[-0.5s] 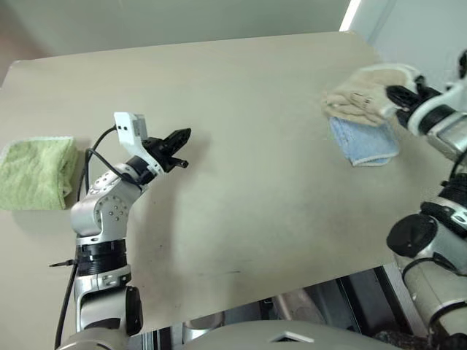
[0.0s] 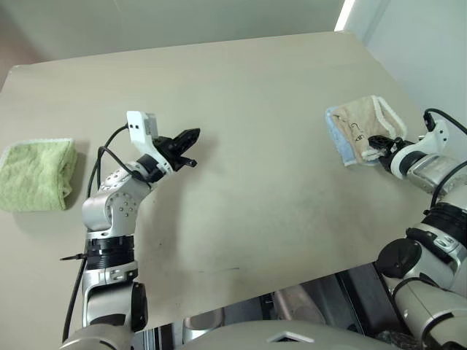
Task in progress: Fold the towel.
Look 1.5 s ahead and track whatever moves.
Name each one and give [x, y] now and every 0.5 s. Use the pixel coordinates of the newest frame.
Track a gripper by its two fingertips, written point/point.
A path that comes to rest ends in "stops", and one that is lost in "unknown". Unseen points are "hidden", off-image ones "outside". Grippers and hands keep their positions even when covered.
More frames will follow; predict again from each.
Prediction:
left gripper: [200, 129]/[198, 132] [207, 134]/[205, 137] [206, 151]/[205, 154] [198, 165]/[197, 168]
right gripper: [369, 139]/[371, 144] [396, 120]/[401, 128] [320, 150]/[333, 140] [266, 166]/[285, 144]

